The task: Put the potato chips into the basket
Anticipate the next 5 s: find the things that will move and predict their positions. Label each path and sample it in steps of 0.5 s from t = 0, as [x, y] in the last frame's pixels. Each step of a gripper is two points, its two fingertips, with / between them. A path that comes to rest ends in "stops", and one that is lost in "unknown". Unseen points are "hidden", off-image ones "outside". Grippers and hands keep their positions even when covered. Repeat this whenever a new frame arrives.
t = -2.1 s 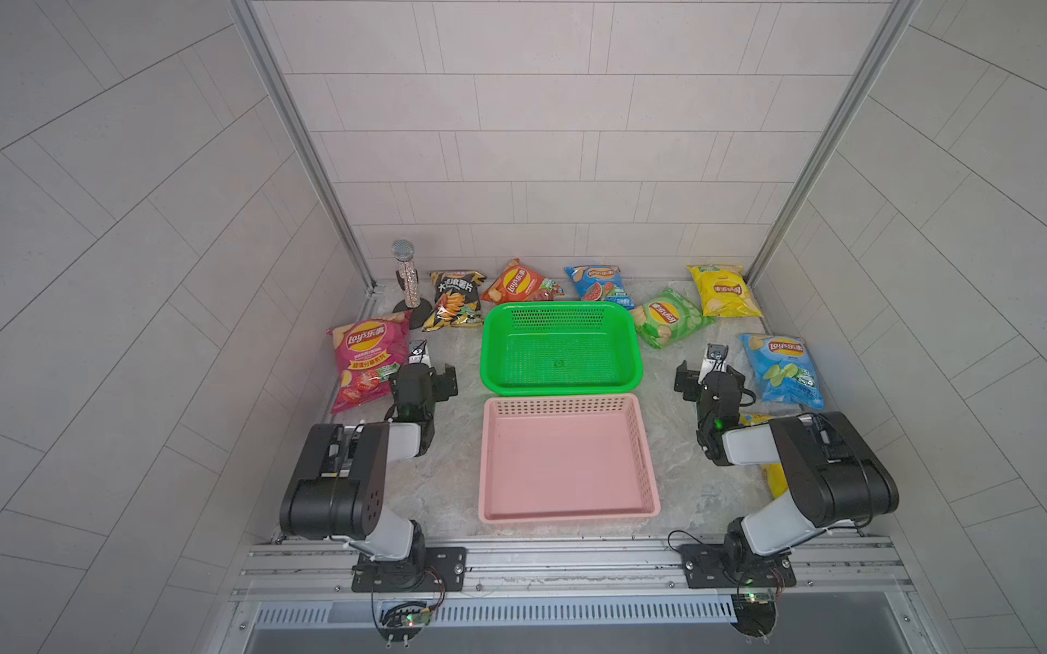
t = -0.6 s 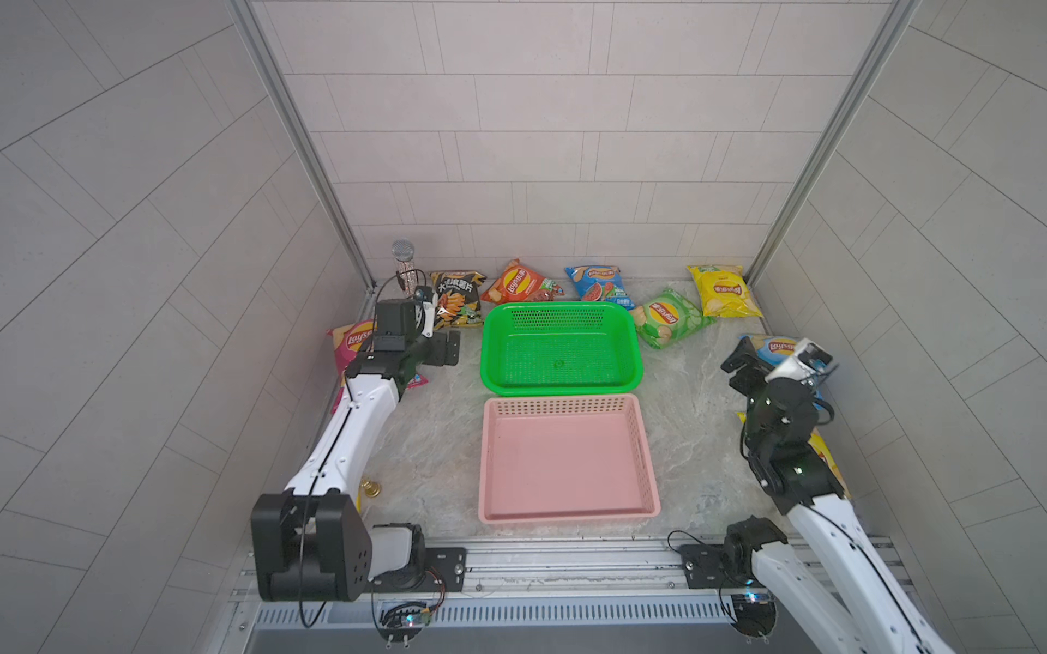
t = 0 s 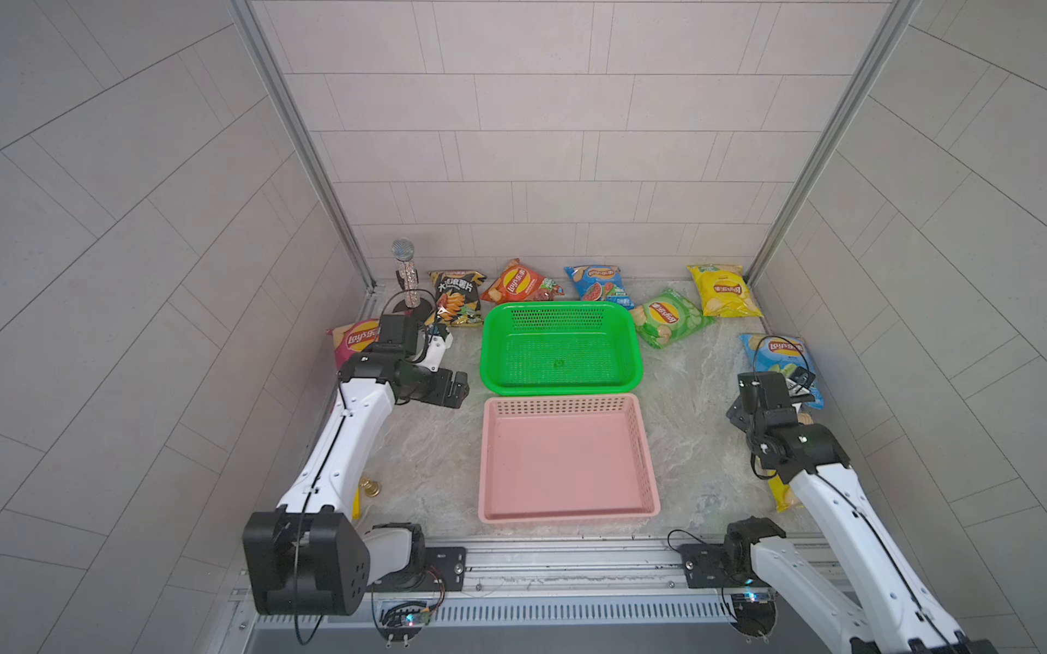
large yellow chip bag: [790, 461] [790, 461] [791, 460] [797, 458] [797, 458] [797, 456] [779, 442] [737, 413] [716, 400] [617, 345] [552, 331]
right gripper: [728, 414]/[741, 399] [707, 412]/[728, 410] [697, 411]/[723, 407] [705, 412]/[737, 407] [713, 413]/[739, 409] [729, 411]/[739, 408] [728, 404]/[738, 401] [727, 390]/[735, 387] [705, 370]/[713, 370] [616, 319]/[623, 319] [547, 320]/[554, 320]

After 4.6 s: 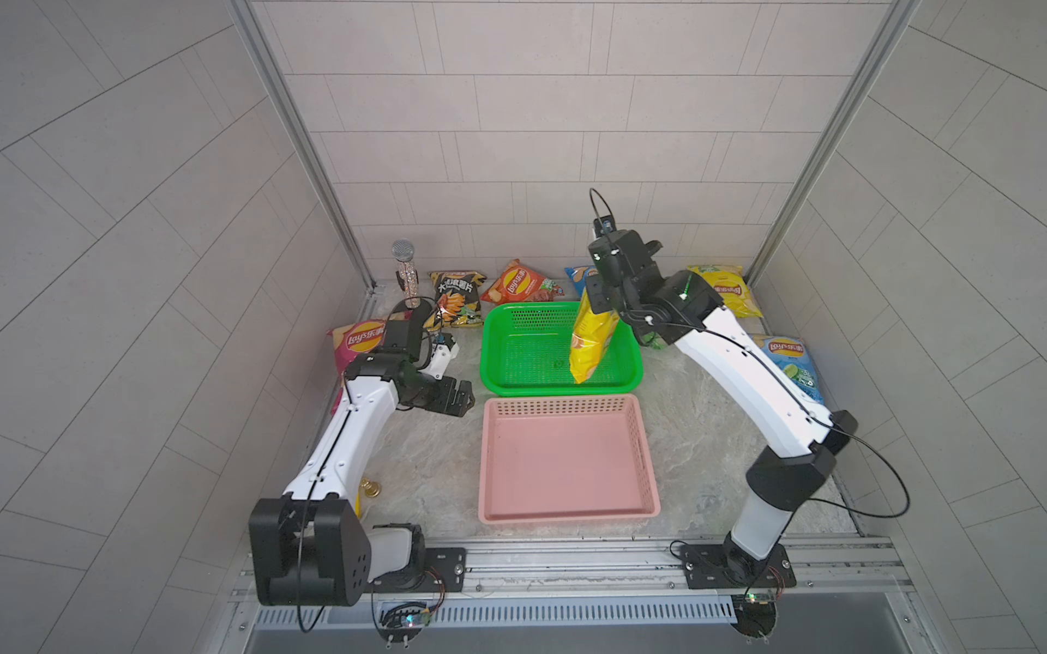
large yellow chip bag: [594, 332] [542, 331] [517, 338] stops
right gripper: [595, 307]/[602, 307] [535, 324]/[542, 324] [506, 317]/[527, 326] [521, 317]/[536, 328] [604, 333]/[617, 334] [702, 353]/[715, 340] [754, 384]/[774, 372] [766, 391]/[787, 381] [759, 389]/[778, 379] [750, 388]/[765, 376] [747, 379]/[753, 374]

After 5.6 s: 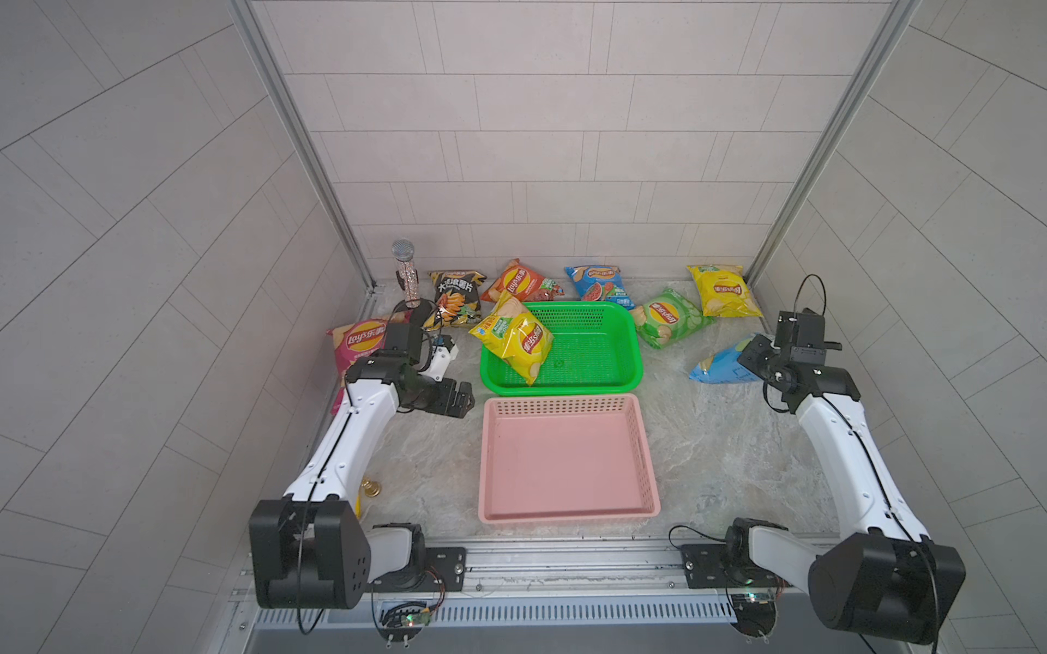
light blue chip bag: [741, 363] [689, 338] [640, 325] [595, 325] [570, 325] [569, 330] [567, 345] [565, 359] [563, 363] [565, 345] [566, 328]
left gripper: [473, 392]/[465, 407] [473, 392]/[465, 407] [473, 392]/[465, 407] [474, 392]/[466, 407] [475, 387]/[466, 402] [486, 357]/[476, 370] [514, 334]/[505, 344] [539, 341]/[530, 350] [542, 343]/[536, 349] [547, 324]/[542, 330] [550, 306]/[545, 315]
right gripper: [739, 358]/[746, 352] [698, 336]/[701, 339] [655, 321]/[657, 329] [610, 317]/[613, 324] [586, 315]/[589, 321] [589, 321]/[592, 327] [595, 331]/[597, 337] [597, 335]/[598, 342] [596, 334]/[597, 344] [625, 324]/[632, 341] [650, 318]/[660, 341]

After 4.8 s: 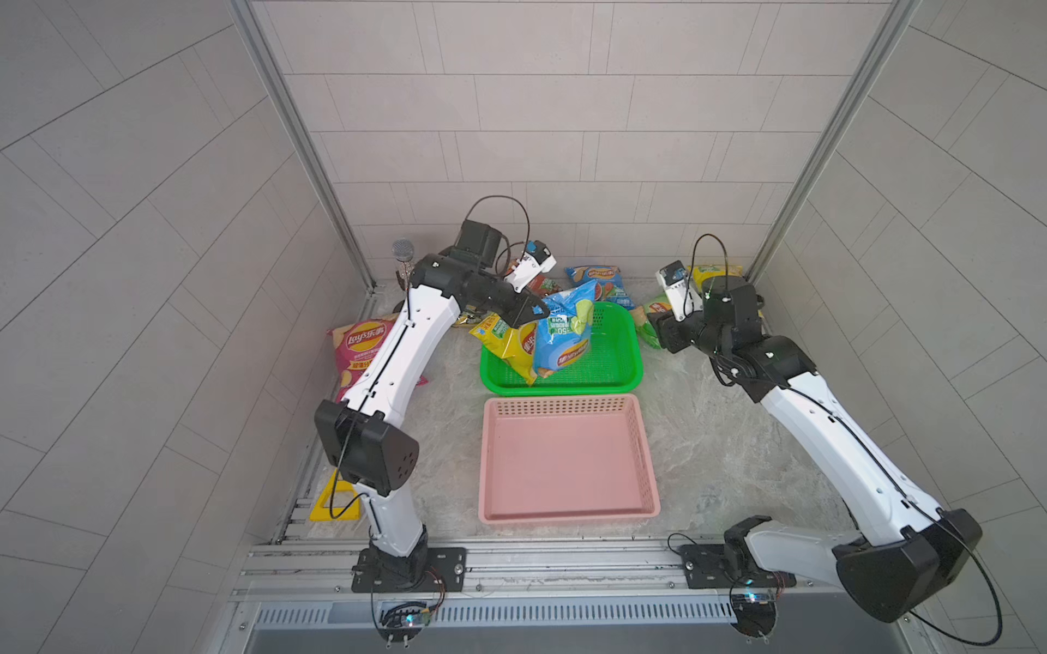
left gripper: [550, 309]/[545, 316] [551, 303]/[546, 314] [553, 297]/[547, 313] [544, 291]/[537, 311] [503, 309]/[496, 327] [485, 376]/[477, 391] [481, 389]/[473, 404] stops
right gripper: [648, 316]/[659, 338] [651, 320]/[660, 343] [655, 325]/[662, 348] [660, 327]/[663, 349] [662, 322]/[660, 342] [649, 324]/[647, 342] [644, 321]/[642, 339] [644, 323]/[644, 334] [650, 325]/[650, 331] [666, 317]/[666, 324] [658, 308]/[660, 315]

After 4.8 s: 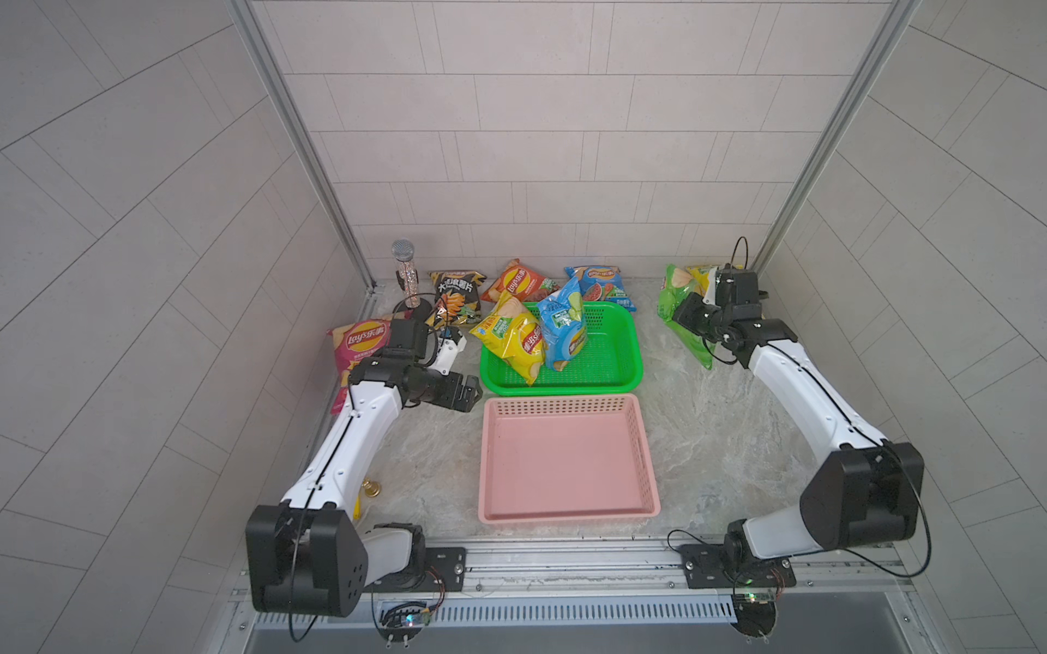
green chip bag: [689, 314] [626, 304] [587, 314] [584, 324] [586, 333] [587, 339] [587, 338] stops
right gripper: [676, 311]/[677, 317] [624, 304]/[627, 310] [588, 311]/[592, 317] [588, 320]/[591, 328] [592, 329]/[596, 338] [590, 348]/[594, 358] [586, 362]/[591, 372] [579, 354]/[584, 364] [585, 348]/[591, 360] [639, 317]/[646, 332] [684, 311]/[696, 309]

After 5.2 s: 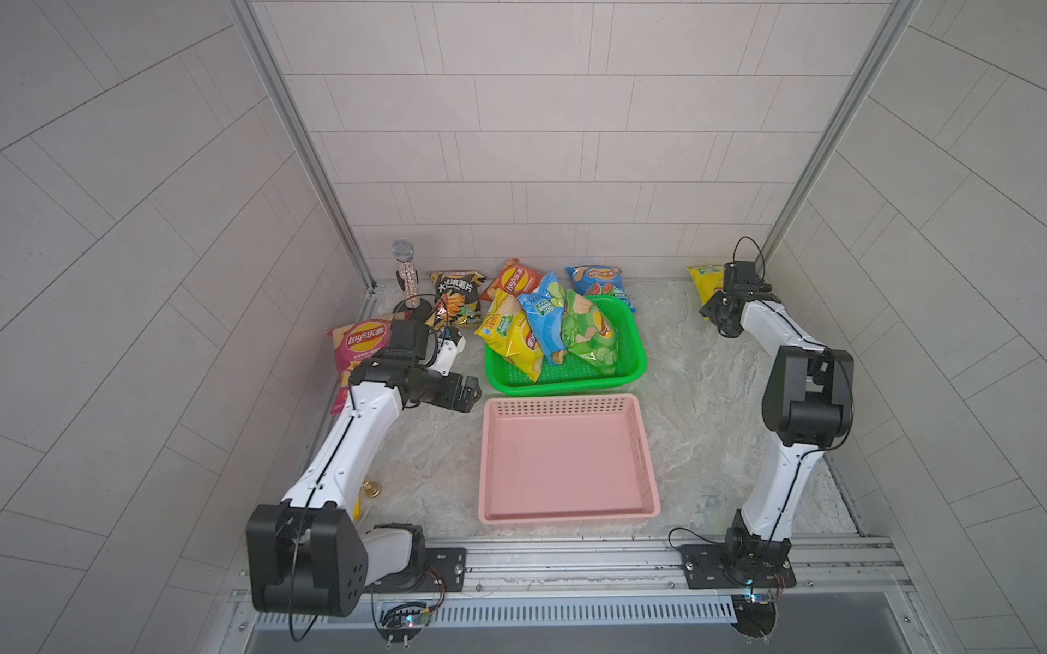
bright yellow chip bag: [725, 293] [724, 292] [723, 290] [724, 296] [735, 322] [713, 319] [651, 342] [597, 371] [568, 398] [561, 412] [560, 419]
left gripper: [481, 389]/[473, 404] [481, 389]/[473, 404] [481, 389]/[473, 404] [481, 389]/[473, 404] [481, 389]/[473, 404] [483, 389]/[474, 404] [487, 377]/[479, 391] [504, 383]/[494, 396] [526, 403]/[515, 416] [534, 411]/[523, 422] [535, 412]/[523, 422]
right gripper: [702, 309]/[717, 299] [699, 307]/[714, 300] [700, 308]/[711, 303] [702, 310]/[708, 305] [700, 309]/[707, 304] [685, 301]/[690, 296] [636, 322]/[641, 325] [588, 353]/[593, 359] [556, 382]/[561, 389] [554, 398]/[559, 403] [561, 405]/[566, 410]

